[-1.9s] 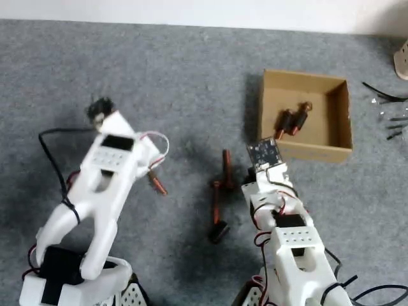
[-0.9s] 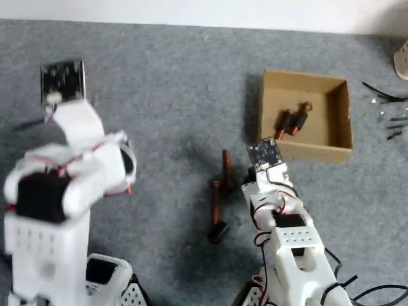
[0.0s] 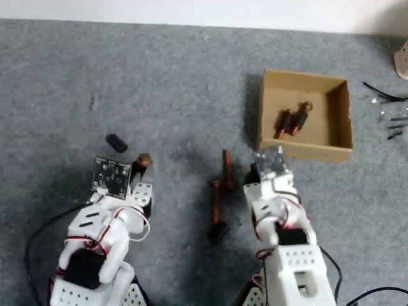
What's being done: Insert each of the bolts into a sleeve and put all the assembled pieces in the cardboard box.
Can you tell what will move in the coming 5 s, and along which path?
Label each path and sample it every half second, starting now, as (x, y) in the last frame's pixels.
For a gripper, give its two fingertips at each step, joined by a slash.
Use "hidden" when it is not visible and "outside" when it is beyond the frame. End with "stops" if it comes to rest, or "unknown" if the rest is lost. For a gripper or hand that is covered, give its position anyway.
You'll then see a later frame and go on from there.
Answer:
copper bolt: (144, 172) (161, 150) (177, 146) (184, 149) (185, 149) (191, 154) (188, 153) (175, 147) (181, 151) (183, 152) (185, 154)
black sleeve: (256, 171) (223, 170) (209, 169) (207, 170) (204, 172) (205, 172) (204, 173) (203, 173) stops
left gripper: (138, 161)/(150, 162) (152, 135)/(167, 135) (164, 133)/(179, 130) (168, 137)/(183, 134) (167, 137)/(182, 133) (173, 142)/(189, 138) (171, 141)/(186, 136) (158, 135)/(172, 130) (165, 138)/(179, 134) (167, 140)/(181, 136) (168, 142)/(182, 137)
right gripper: (250, 172)/(261, 169) (217, 172)/(229, 166) (203, 172)/(215, 164) (200, 172)/(213, 165) (198, 174)/(210, 166) (198, 174)/(210, 166) (197, 175)/(209, 167) (197, 175)/(209, 167) stops

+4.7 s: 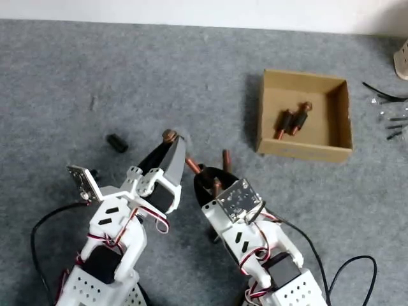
copper bolt: (183, 152) (186, 156) (187, 157) (185, 155) (181, 152) (182, 152) (183, 152) (183, 154) (184, 156) (188, 162) (189, 170)
black sleeve: (203, 174) (205, 177) (205, 179) (204, 177) (203, 173) (203, 173) (202, 173) (202, 174) (202, 176) (201, 183) (200, 185)
left gripper: (166, 140)/(180, 136) (170, 143)/(184, 139) (171, 145)/(186, 140) (168, 143)/(182, 138) (164, 141)/(178, 136) (164, 140)/(179, 135) (165, 140)/(180, 135) (166, 141)/(181, 136) (166, 143)/(181, 138) (172, 148)/(187, 144) (174, 156)/(188, 151)
right gripper: (196, 176)/(209, 168) (198, 180)/(210, 172) (198, 182)/(211, 174) (197, 179)/(210, 171) (196, 175)/(209, 167) (196, 175)/(208, 167) (195, 175)/(208, 167) (195, 176)/(208, 168) (194, 178)/(208, 169) (193, 184)/(207, 175) (192, 185)/(206, 176)

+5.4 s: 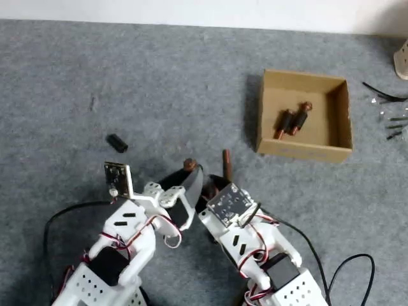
copper bolt: (199, 183) (207, 182) (222, 182) (240, 175) (267, 169) (278, 163) (279, 137) (276, 119) hidden (269, 126) (269, 126)
black sleeve: (200, 185) (208, 183) (220, 178) (239, 171) (266, 165) (278, 159) (279, 134) (276, 114) hidden (268, 128) (269, 128)
left gripper: (186, 170)/(200, 166) (191, 167)/(209, 165) (173, 158)/(204, 157) (105, 134)/(127, 117) (107, 151)/(142, 144) (109, 153)/(144, 149) (110, 153)/(146, 151) (111, 153)/(148, 151) stops
right gripper: (193, 185)/(207, 176) (201, 183)/(214, 174) (213, 177)/(226, 169) (230, 168)/(243, 161) (258, 160)/(271, 156) (270, 154)/(284, 152) (273, 132)/(286, 130) (271, 117)/(283, 116) (270, 121)/(308, 129) (266, 121)/(369, 148) (271, 125)/(373, 156)

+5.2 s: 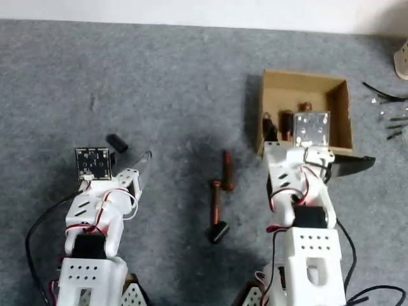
left gripper: (113, 154)/(150, 152) (113, 154)/(150, 152) (113, 154)/(150, 152) (113, 154)/(150, 152) (113, 154)/(150, 152) (113, 154)/(150, 152) (113, 154)/(150, 152) (113, 154)/(150, 152) (113, 154)/(150, 152) (114, 154)/(144, 153) (115, 154)/(123, 154)
right gripper: (273, 126)/(374, 159) (276, 130)/(380, 169) (278, 135)/(386, 179) (281, 133)/(388, 182) (297, 125)/(407, 188) (307, 117)/(387, 170) (289, 125)/(299, 123) (273, 164)/(278, 162) (264, 185)/(277, 180) (247, 194)/(270, 185) (219, 187)/(239, 173)

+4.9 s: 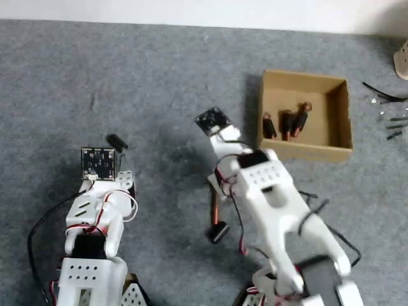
left gripper: (115, 154)/(123, 154) (115, 154)/(123, 154) (115, 154)/(123, 154) (115, 154)/(123, 154) (115, 154)/(123, 154) (115, 154)/(123, 154) (115, 154)/(123, 154) (112, 154)/(120, 153) (98, 150)/(106, 149) (85, 147)/(92, 145) (104, 150)/(113, 149)
right gripper: (221, 182)/(241, 169) (215, 208)/(229, 191) (218, 231)/(225, 212) (218, 235)/(223, 216) (217, 237)/(223, 220) (216, 237)/(222, 225) (216, 237)/(221, 226) (217, 234)/(222, 223) (221, 216)/(229, 206) (225, 198)/(235, 190) (230, 195)/(240, 188)

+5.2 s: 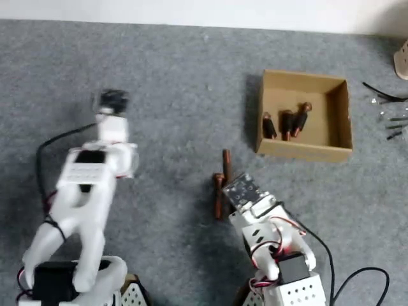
black sleeve: hidden (262, 176) (262, 176) (262, 176) (262, 176) (261, 176) (261, 176) (254, 174) (245, 171) (233, 173) (219, 178)
copper bolt: (219, 196) (219, 196) (219, 196) (216, 196) (213, 195) (212, 194) (211, 193) (200, 182) (186, 167) (178, 155) (175, 144)
left gripper: (112, 151)/(121, 151) (173, 168)/(183, 171) (201, 180)/(214, 183) (207, 183)/(220, 186) (209, 182)/(221, 185) (209, 181)/(219, 183) (209, 179)/(218, 181) (198, 168)/(208, 170) (185, 154)/(197, 155) (173, 143)/(186, 142) (162, 133)/(177, 129)
right gripper: (231, 194)/(242, 187) (249, 184)/(260, 179) (256, 180)/(268, 175) (256, 180)/(268, 175) (255, 180)/(267, 175) (255, 180)/(267, 175) (254, 180)/(267, 175) (248, 178)/(260, 173) (239, 177)/(252, 171) (228, 178)/(240, 171) (214, 183)/(227, 175)

